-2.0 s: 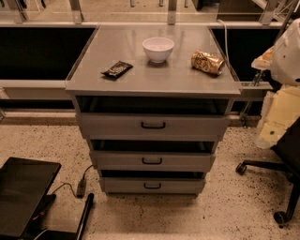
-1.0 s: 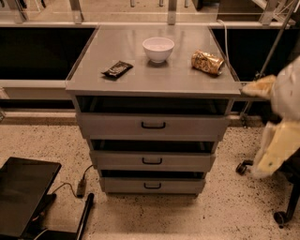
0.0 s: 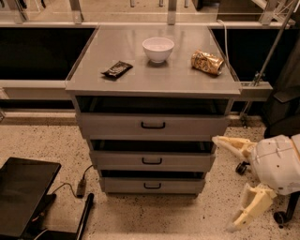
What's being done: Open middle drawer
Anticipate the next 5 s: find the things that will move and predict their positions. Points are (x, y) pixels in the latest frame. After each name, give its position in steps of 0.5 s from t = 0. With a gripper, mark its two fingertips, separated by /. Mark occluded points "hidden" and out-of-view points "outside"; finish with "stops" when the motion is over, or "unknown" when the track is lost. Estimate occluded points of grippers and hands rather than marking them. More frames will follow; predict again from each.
robot gripper: (214, 139)/(229, 229) (209, 144)/(226, 236) (207, 146)/(225, 238) (207, 146)/(224, 238) (206, 138)/(215, 222) (209, 124)/(205, 196) (221, 107)/(202, 167) (222, 107)/(201, 161) (225, 113)/(204, 165) (207, 126)/(191, 178) (187, 144)/(172, 192)

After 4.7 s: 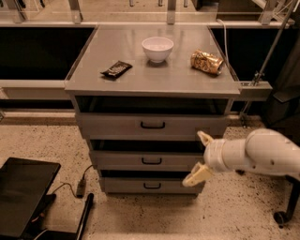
robot gripper: (198, 133)/(184, 184) (181, 150)/(166, 197) (176, 153)/(160, 198) (178, 149)/(160, 192) (180, 145)/(162, 183) (177, 146)/(160, 184) (176, 145)/(157, 180) (175, 143)/(156, 176) (175, 144)/(157, 177) (174, 144)/(157, 179) (172, 145)/(157, 175)

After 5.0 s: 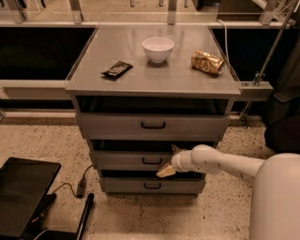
gray drawer with black handle: (152, 155) (152, 155) (152, 156) (152, 156) (151, 156) (152, 157) (152, 158) (152, 159) (152, 160) (152, 162) (152, 163)
robot gripper: (172, 145)/(157, 175) (170, 147)/(160, 169) (169, 150)/(160, 166) (169, 150)/(160, 166) (166, 151)/(162, 160) (166, 152)/(162, 161) (166, 153)/(163, 162) (166, 156)/(163, 164) (166, 158)/(163, 167) (167, 161)/(163, 170) (167, 164)/(163, 173)

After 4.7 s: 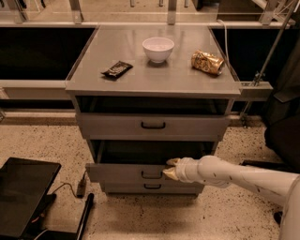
gray drawer with black handle: (152, 163) (152, 164) (152, 165) (152, 166) (152, 167) (152, 169) (151, 170) (151, 171) (151, 172) (151, 173) (151, 174)
robot gripper: (167, 162)/(163, 171) (167, 164)/(164, 173) (168, 167)/(164, 176) (168, 169)/(165, 178) (168, 171)/(165, 180) (169, 175)/(165, 184) (168, 177)/(165, 187) (169, 179)/(165, 189) (169, 179)/(165, 189) (169, 182)/(165, 192) (169, 185)/(165, 195)

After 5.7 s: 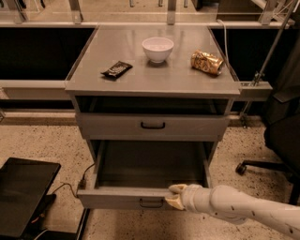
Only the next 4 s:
robot gripper: (169, 188)/(165, 198) (169, 189)/(166, 199) (170, 191)/(166, 202) (170, 194)/(166, 204) (171, 195)/(166, 206) (171, 197)/(167, 207) stops

